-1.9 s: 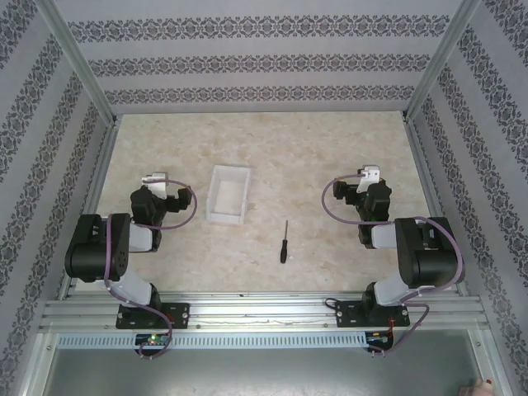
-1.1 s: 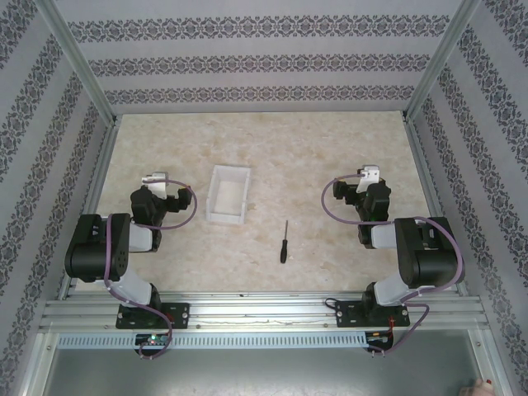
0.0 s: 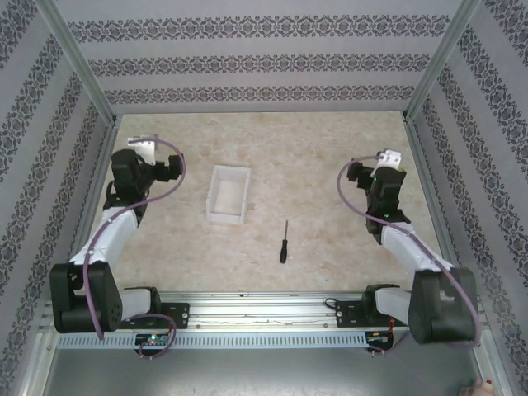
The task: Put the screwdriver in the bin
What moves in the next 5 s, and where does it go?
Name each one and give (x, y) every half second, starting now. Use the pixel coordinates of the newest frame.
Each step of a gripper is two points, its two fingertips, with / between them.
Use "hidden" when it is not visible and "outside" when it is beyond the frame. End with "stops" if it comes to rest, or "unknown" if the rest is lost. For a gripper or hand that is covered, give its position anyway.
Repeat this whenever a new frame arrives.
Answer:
left gripper: (179, 158)/(135, 154) (170, 182)/(127, 177) (171, 193)/(129, 188) (173, 196)/(130, 191) (173, 197)/(130, 192) (174, 196)/(130, 191) (174, 196)/(131, 191) (176, 197)/(132, 191) (177, 199)/(134, 192) (177, 202)/(135, 194) (174, 203)/(133, 194)
right gripper: (354, 163)/(398, 172) (314, 196)/(357, 195) (279, 250)/(315, 247) (273, 253)/(307, 249) (271, 255)/(303, 251) (277, 253)/(293, 251) (280, 252)/(288, 252) (279, 251)/(287, 250) (280, 240)/(288, 240) (283, 224)/(290, 224) (261, 213)/(268, 212)

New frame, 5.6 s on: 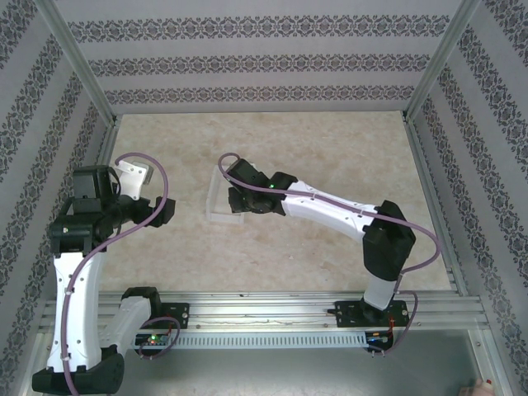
left gripper: (171, 205)/(130, 193) (171, 206)/(130, 193) (171, 206)/(131, 194) (172, 206)/(132, 194) (173, 207)/(132, 194) (173, 207)/(133, 194) (173, 205)/(133, 192) (171, 200)/(130, 191) (169, 190)/(127, 187) (176, 189)/(134, 188) (184, 199)/(143, 194)
right gripper: (234, 200)/(242, 198) (223, 202)/(231, 201) (222, 204)/(230, 202) (225, 205)/(232, 203) (226, 206)/(234, 204) (224, 206)/(238, 203) (221, 206)/(243, 201) (206, 175)/(241, 167) (268, 185)/(314, 178) (318, 187)/(366, 190) (338, 191)/(384, 194)

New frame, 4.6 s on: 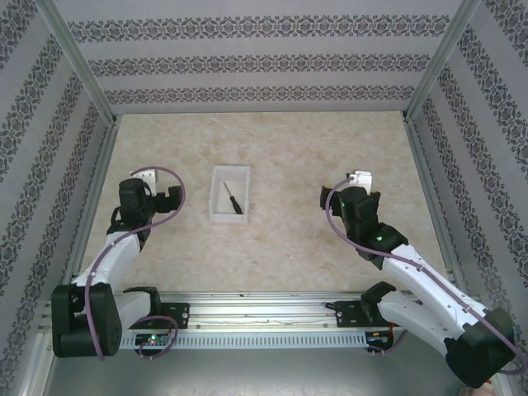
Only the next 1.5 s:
left gripper: (177, 189)/(136, 188) (185, 200)/(144, 195) (186, 191)/(144, 185) (186, 186)/(145, 181)
right gripper: (327, 187)/(375, 192) (340, 191)/(385, 194) (344, 181)/(386, 185) (341, 181)/(384, 181)

